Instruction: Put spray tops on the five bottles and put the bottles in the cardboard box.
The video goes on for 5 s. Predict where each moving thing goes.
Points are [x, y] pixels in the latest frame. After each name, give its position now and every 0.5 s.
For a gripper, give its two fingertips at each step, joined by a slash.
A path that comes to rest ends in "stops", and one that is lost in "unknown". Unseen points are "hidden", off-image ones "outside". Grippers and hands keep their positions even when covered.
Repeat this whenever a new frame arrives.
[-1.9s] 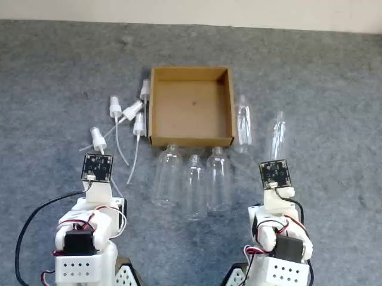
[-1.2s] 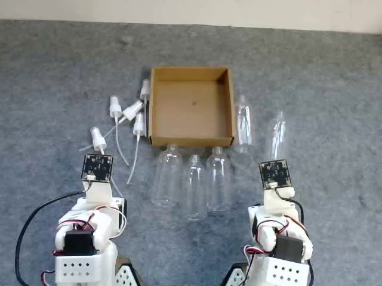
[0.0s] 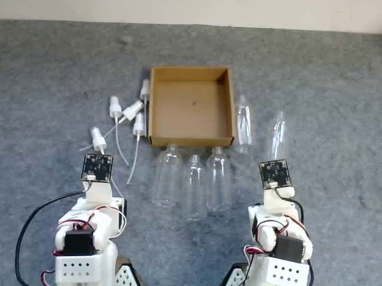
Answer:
clear plastic bottle: [277, 141] [277, 141] [277, 141] [277, 141] [286, 145] [315, 160] [318, 163] [322, 166] [319, 161] [313, 162] [309, 170]
left gripper: [100, 192]/[106, 192] [100, 192]/[106, 192] [100, 192]/[106, 192] [100, 192]/[106, 192] [100, 192]/[106, 192] [96, 189]/[104, 190] [77, 178]/[93, 182] [58, 166]/[83, 174] [63, 136]/[91, 143] [73, 124]/[102, 126] [80, 138]/[102, 137]
right gripper: [265, 197]/[271, 197] [266, 179]/[282, 181] [277, 158]/[301, 158] [266, 134]/[292, 132] [274, 148]/[299, 149] [305, 164]/[327, 169] [309, 167]/[330, 172] [313, 170]/[334, 175] [314, 166]/[333, 171] [311, 169]/[329, 173] [306, 178]/[325, 182]

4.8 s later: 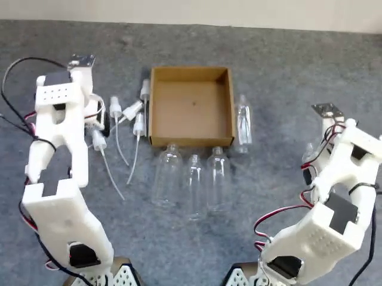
clear plastic bottle: [309, 170] [310, 170] [313, 171] [317, 172] [319, 170] [319, 167] hidden hidden [212, 155] [185, 175] [209, 172]
white spray top with tube: [104, 155] [94, 160] [96, 157] [103, 178] [105, 197] [106, 200] [106, 200] [96, 155] [96, 111] [124, 101] [90, 95]
left gripper: [78, 136]/[105, 135] [82, 139]/[98, 139] [92, 138]/[104, 140] [102, 160]/[114, 163] [105, 178]/[117, 181] [106, 182]/[118, 184] [106, 182]/[118, 184] [87, 135]/[103, 135] [76, 89]/[95, 87] [99, 78]/[113, 77] [81, 87]/[94, 87]
right gripper: [306, 178]/[325, 182] [305, 178]/[325, 182] [308, 179]/[327, 183] [311, 180]/[330, 184] [309, 174]/[329, 179] [303, 166]/[326, 173] [303, 169]/[326, 176] [254, 156]/[277, 155] [198, 150]/[220, 140] [162, 172]/[185, 156] [187, 171]/[212, 157]

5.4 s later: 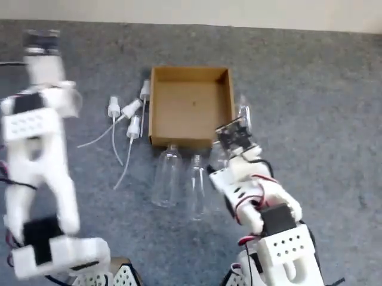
clear plastic bottle: [229, 167] [233, 168] [238, 169] [241, 169] stops
white spray top with tube: hidden hidden hidden hidden hidden hidden hidden hidden hidden [22, 137] [34, 144]
left gripper: [49, 102]/[62, 101] outside outside outside outside outside outside outside outside [14, 144]/[26, 142] [20, 151]/[31, 154]
right gripper: [208, 166]/[236, 154] [213, 167]/[241, 156] [218, 168]/[246, 158] [222, 169]/[249, 160] stops

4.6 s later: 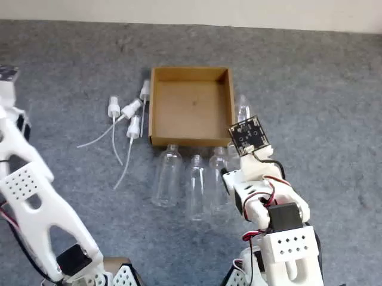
white spray top with tube: [22, 137] [37, 146] [52, 155] [54, 157] [48, 153] [49, 155] [54, 160] [56, 161] [57, 162] [54, 166] [53, 164]
left gripper: [14, 144]/[26, 142] [22, 152]/[32, 157] [29, 160]/[38, 172] [20, 165]/[28, 170] [0, 168]/[6, 158] [21, 167]/[37, 153] [30, 166]/[42, 157] [39, 156]/[50, 148] [36, 155]/[46, 148] [26, 157]/[35, 149] [36, 153]/[50, 149]

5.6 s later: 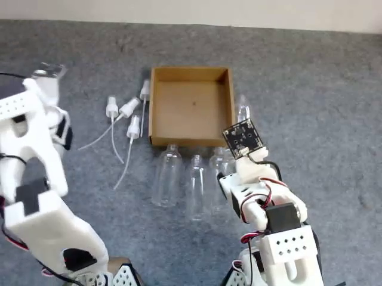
clear plastic bottle: [237, 173] hidden hidden hidden hidden hidden hidden hidden [176, 181] [172, 182] [169, 183]
white spray top with tube: [53, 162] [67, 180] [75, 189] [77, 191] hidden hidden hidden hidden [69, 108] [87, 114] [109, 122]
left gripper: [48, 149]/[67, 150] [64, 165]/[84, 169] [73, 174]/[92, 179] [78, 176]/[93, 179] [75, 166]/[88, 168] [67, 151]/[80, 152] [58, 135]/[72, 135] [44, 110]/[63, 106] [34, 92]/[59, 81] [53, 97]/[79, 83] [78, 107]/[105, 92]
right gripper: [218, 174]/[246, 163] [283, 167]/[308, 167] [305, 166]/[328, 171] [304, 165]/[327, 170] [302, 158]/[326, 162] [297, 148]/[322, 151] [291, 138]/[318, 140] [239, 149]/[264, 142] [165, 174]/[186, 157] [145, 180]/[166, 161] [140, 182]/[162, 161]

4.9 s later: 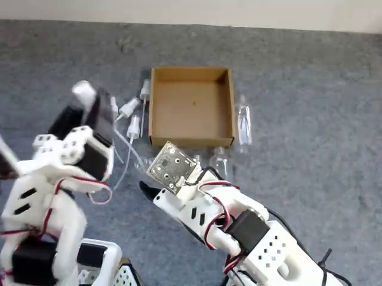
clear plastic bottle: [168, 183] [171, 182] [181, 165] [185, 155] [190, 119] [186, 89] [184, 83] [182, 78] [179, 74] [174, 73] [173, 73]
white spray top with tube: [105, 119] [124, 136] [149, 135] [162, 125] [179, 92] [177, 62] [176, 58] [176, 55] [173, 53] [168, 54] [169, 52]
left gripper: [73, 104]/[100, 89] [98, 118]/[124, 107] [130, 122]/[154, 120] [116, 124]/[142, 121] [104, 128]/[135, 129] [117, 133]/[149, 138] [99, 129]/[129, 131] [81, 125]/[108, 125] [71, 123]/[96, 121] stops
right gripper: [140, 182]/[162, 161] [141, 182]/[164, 161] [152, 164]/[177, 143] [158, 150]/[185, 131] [166, 110]/[198, 98] [164, 82]/[197, 72] [164, 75]/[194, 66] [163, 67]/[191, 61] [160, 62]/[188, 58] [155, 62]/[182, 58] [155, 62]/[184, 58]

